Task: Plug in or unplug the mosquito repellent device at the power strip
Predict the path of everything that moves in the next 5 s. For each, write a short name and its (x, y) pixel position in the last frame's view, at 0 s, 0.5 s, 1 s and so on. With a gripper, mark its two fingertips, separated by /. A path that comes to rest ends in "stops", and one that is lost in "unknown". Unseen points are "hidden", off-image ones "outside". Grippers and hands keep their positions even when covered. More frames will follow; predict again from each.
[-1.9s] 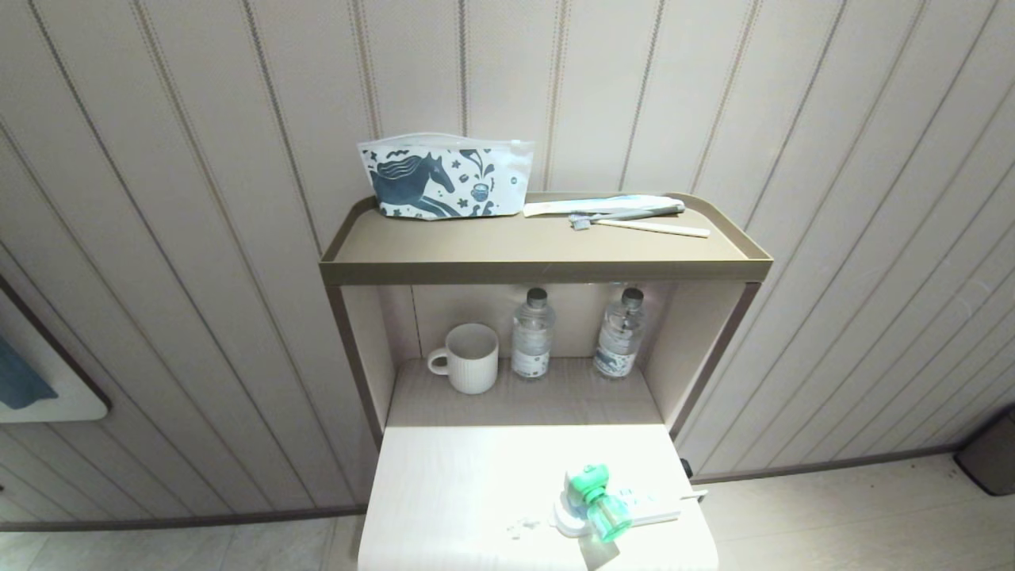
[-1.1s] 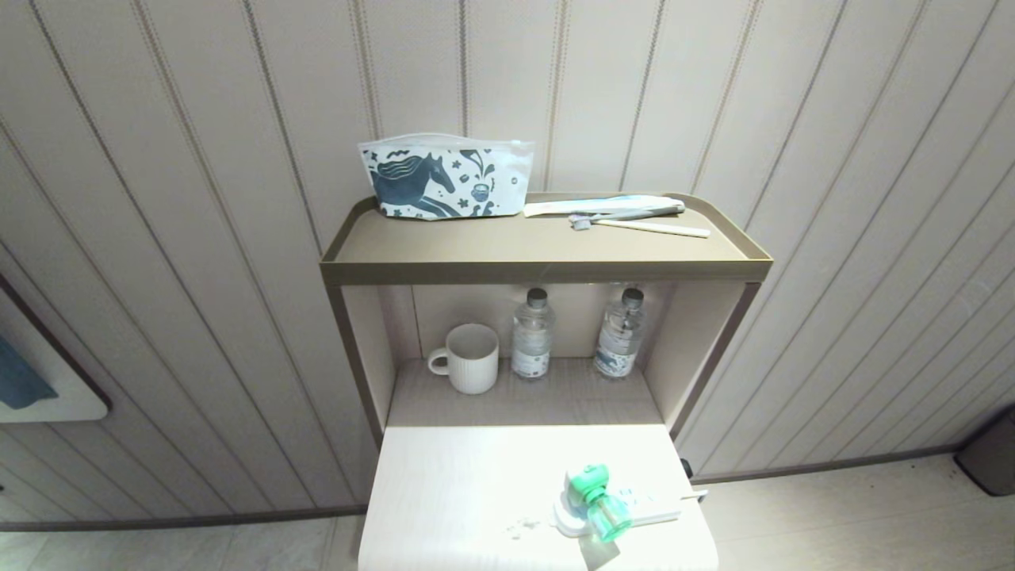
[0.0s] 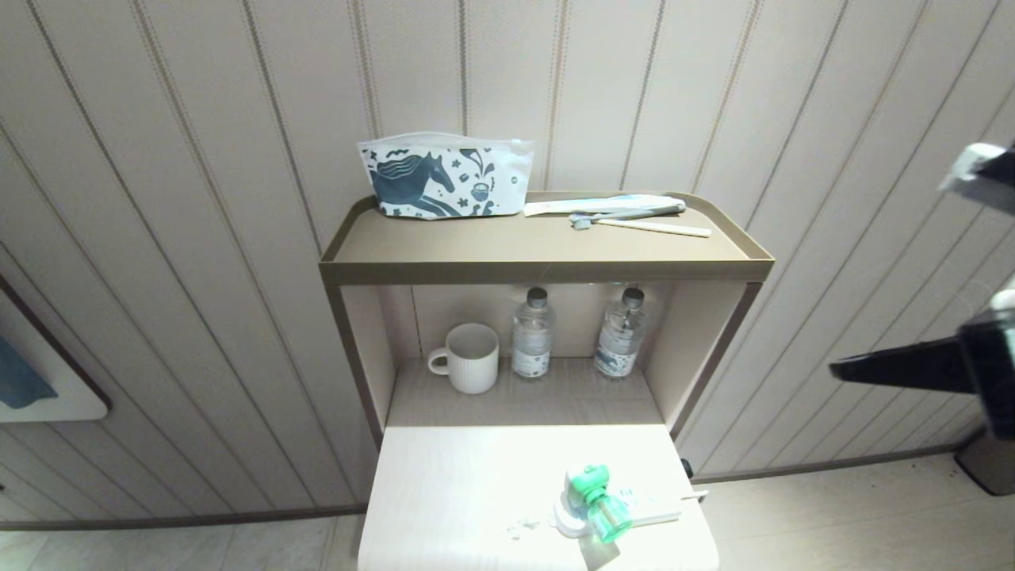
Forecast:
robot's right gripper: (826, 370)/(828, 369) (688, 443)/(690, 441) (636, 480)/(669, 446) (590, 507)/(634, 456) (572, 518)/(616, 461) (566, 525)/(610, 466) (571, 522)/(606, 475) (577, 515)/(600, 483) stops

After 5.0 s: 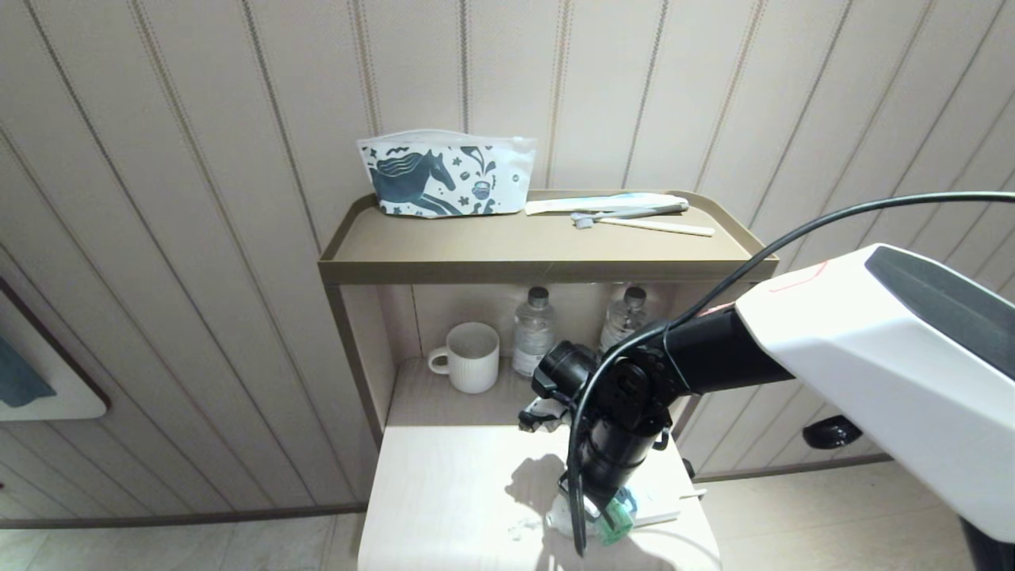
green and white mosquito repellent device: (598, 504) (595, 497) (593, 490) (590, 483) (588, 477) (588, 476) (588, 476) (587, 479) (589, 485) (592, 493) (593, 498)
white power strip: (615, 509) (612, 503) (608, 497) (604, 491) (603, 485) (603, 484) (603, 484) (603, 485) (604, 489) (607, 494) (607, 498)
robot's left gripper: outside (49, 367)/(52, 367) (301, 439)/(303, 440) (404, 519)/(406, 521) (484, 523)/(485, 525) (529, 540)/(531, 541) (546, 512)/(547, 512) (556, 508)/(558, 508) (563, 515)/(564, 516) (563, 511)/(565, 512) (558, 504)/(560, 505)
robot's right gripper: (577, 514)/(599, 482) (577, 511)/(600, 479) (576, 502)/(599, 472) (568, 491)/(591, 462) (569, 486)/(592, 458) (568, 484)/(592, 456) (567, 484)/(591, 456) (566, 487)/(590, 458) (566, 494)/(590, 465) (569, 505)/(592, 475) (568, 509)/(591, 479)

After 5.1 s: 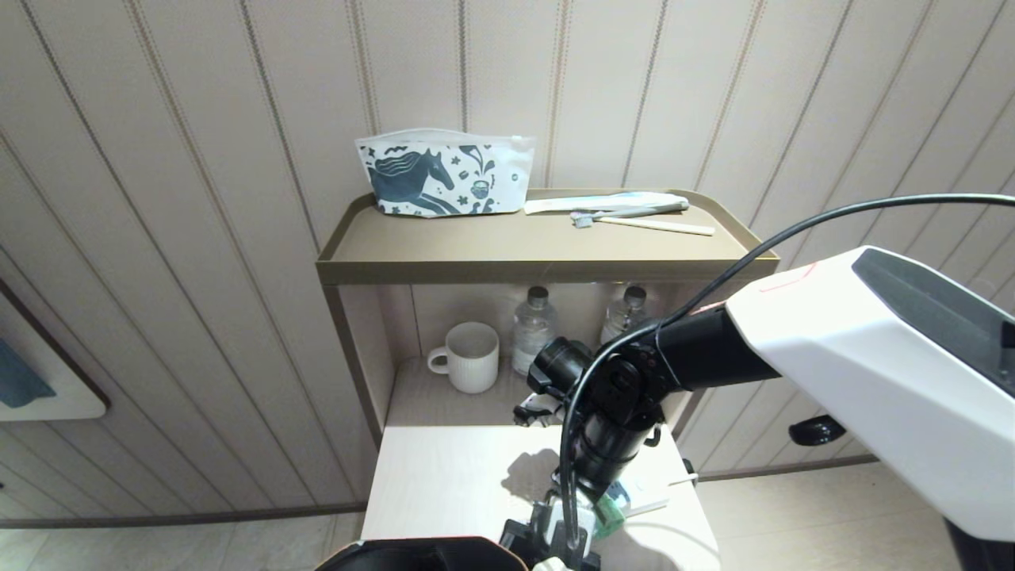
green and white mosquito repellent device: (593, 498) (593, 497) (588, 486) (584, 476) (590, 472) (596, 468) (605, 466) (637, 480) (667, 486) (697, 491) (714, 495)
robot's left gripper: (558, 502)/(560, 503) (560, 501)/(562, 502) (560, 500)/(562, 501) (558, 504)/(560, 505) (556, 502)/(558, 502) (538, 435)/(540, 435) (442, 392)/(444, 392) (253, 378)/(256, 378) (81, 342)/(84, 342) outside outside
robot's right gripper: (568, 510)/(591, 480) (566, 509)/(589, 479) (563, 500)/(588, 471) (555, 493)/(581, 465) (559, 503)/(584, 476) (569, 481)/(594, 456) (584, 471)/(611, 447) (616, 484)/(643, 456) (661, 504)/(688, 470) (679, 503)/(706, 468) (685, 500)/(713, 465)

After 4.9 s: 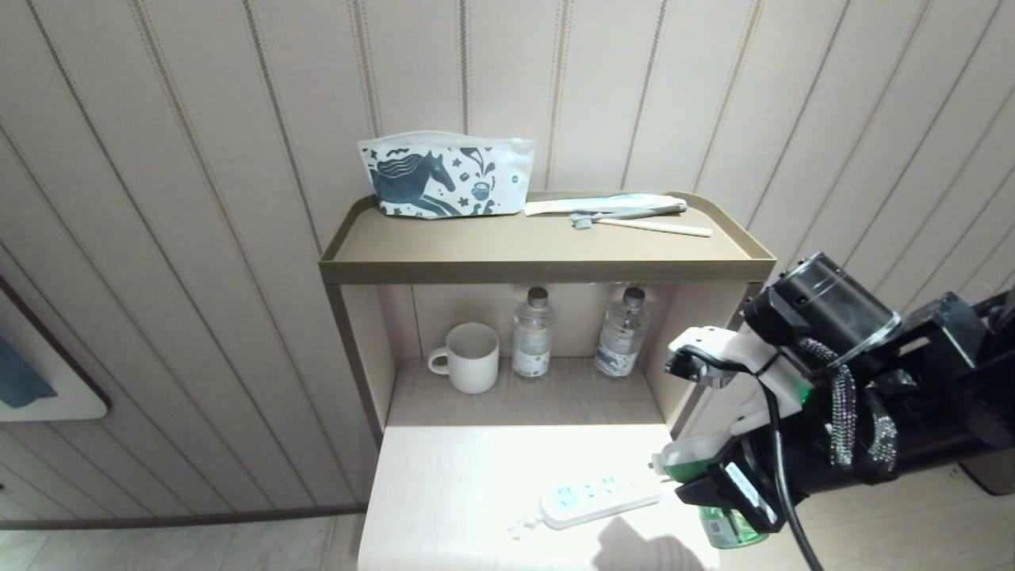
green and white mosquito repellent device: (712, 493) (718, 496) (710, 468) (695, 416) (697, 399) (697, 385) stops
white power strip: (601, 496) (601, 496) (601, 496) (601, 496) (601, 496) (601, 496) (601, 496) (601, 496) (603, 491) (610, 473) (620, 444)
robot's right gripper: (684, 500)/(712, 465) (689, 504)/(717, 468) (683, 474)/(713, 443) (667, 421)/(702, 395) (670, 401)/(706, 374) (668, 390)/(704, 364) (662, 391)/(698, 363) (663, 393)/(699, 366) (666, 392)/(703, 364) stops

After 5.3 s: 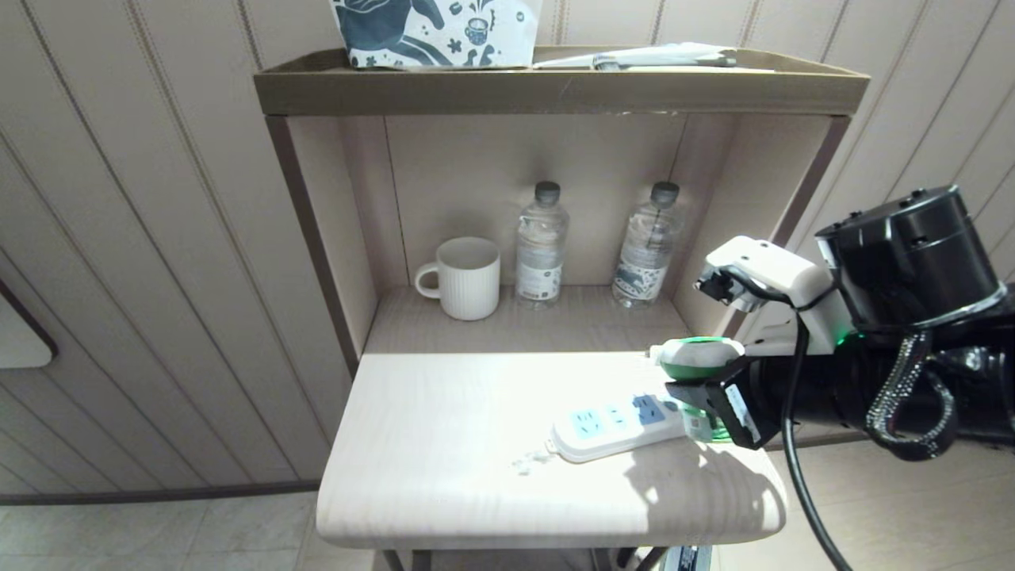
green and white mosquito repellent device: (701, 382) (700, 379) (658, 316) (530, 338) (475, 352) (467, 353) stops
white power strip: (626, 425) (638, 403) stops
robot's right gripper: (669, 388)/(707, 361) (665, 388)/(703, 359) (614, 315)/(664, 289) (482, 325)/(532, 303) (446, 336)/(493, 318) (436, 348)/(492, 325) (427, 344)/(505, 315) (429, 309)/(524, 277) (438, 258)/(546, 229) (602, 216)/(606, 215) (807, 196)/(812, 195)

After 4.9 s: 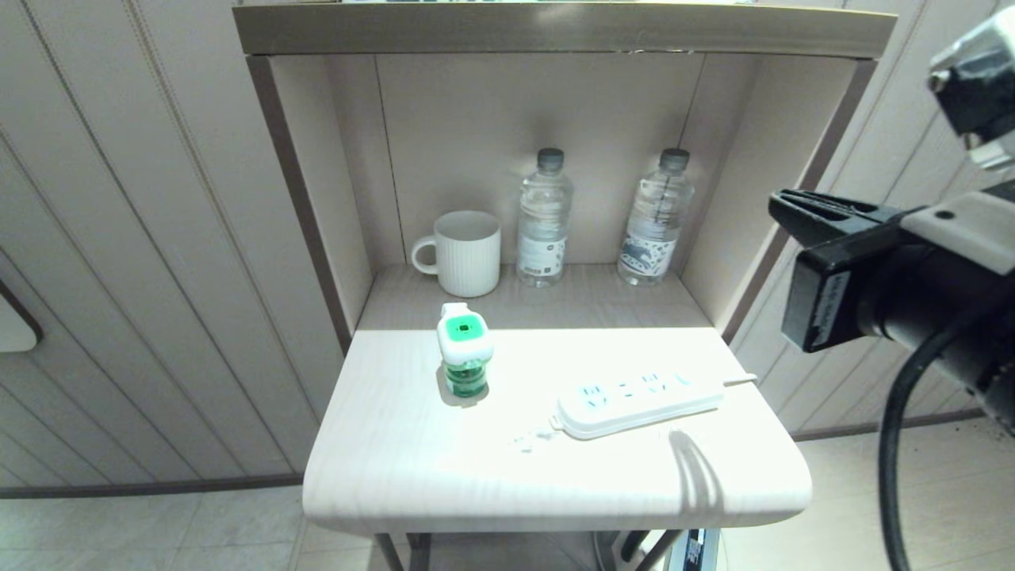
robot's right gripper: (777, 200)/(782, 198) outside outside outside outside outside outside outside outside outside outside

